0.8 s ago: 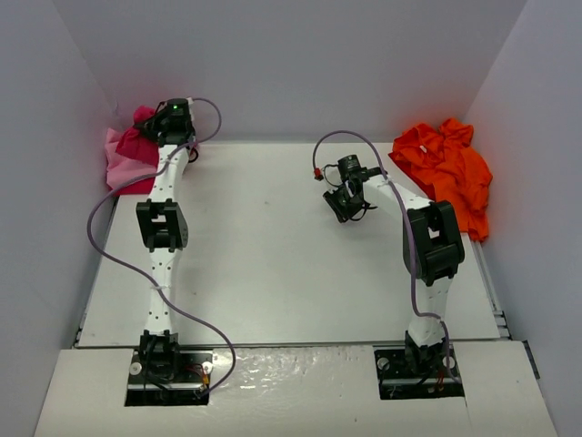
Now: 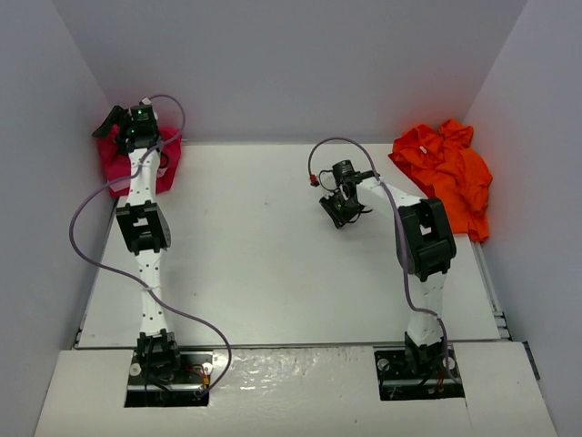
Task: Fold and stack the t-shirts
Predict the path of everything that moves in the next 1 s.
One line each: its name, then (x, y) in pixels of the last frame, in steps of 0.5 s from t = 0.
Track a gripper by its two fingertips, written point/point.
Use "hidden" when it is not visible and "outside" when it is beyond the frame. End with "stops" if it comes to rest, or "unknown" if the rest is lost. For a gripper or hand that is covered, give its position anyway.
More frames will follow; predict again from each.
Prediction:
left gripper: (94, 136)/(119, 151) (124, 130)/(144, 134) (185, 167)/(201, 170)
right gripper: (337, 228)/(342, 226) (346, 218)/(350, 216) (377, 209)/(382, 207)

